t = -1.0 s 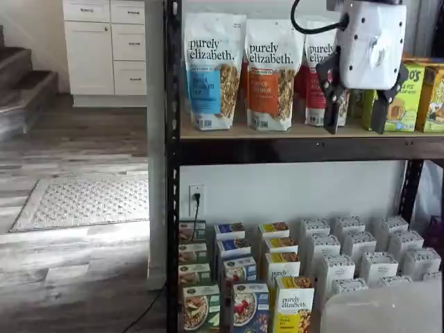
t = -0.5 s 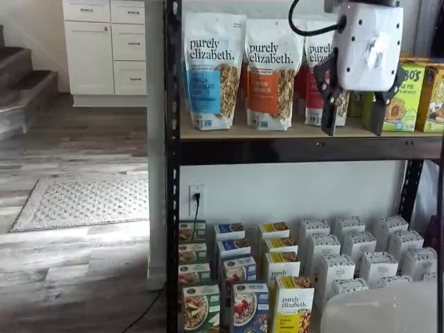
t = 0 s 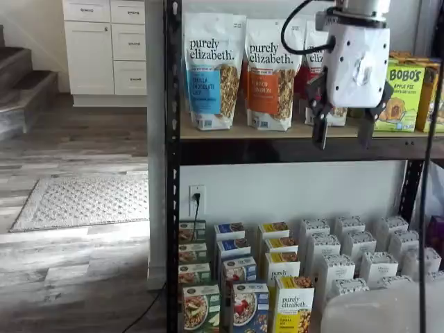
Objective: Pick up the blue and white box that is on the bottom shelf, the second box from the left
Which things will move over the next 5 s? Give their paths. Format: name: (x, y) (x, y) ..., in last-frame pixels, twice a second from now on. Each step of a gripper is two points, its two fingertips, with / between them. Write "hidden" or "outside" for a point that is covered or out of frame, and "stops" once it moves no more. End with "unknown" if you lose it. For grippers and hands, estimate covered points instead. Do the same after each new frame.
white gripper with two black fingers: (321, 149)/(366, 148) (307, 174)/(350, 173) (295, 196)/(335, 194) (284, 217)/(321, 215) (274, 235)/(309, 233) (267, 250)/(302, 247) (264, 264)/(298, 262) (262, 270)/(294, 268) (258, 277)/(289, 275) (253, 287)/(284, 284) (250, 292)/(280, 289)

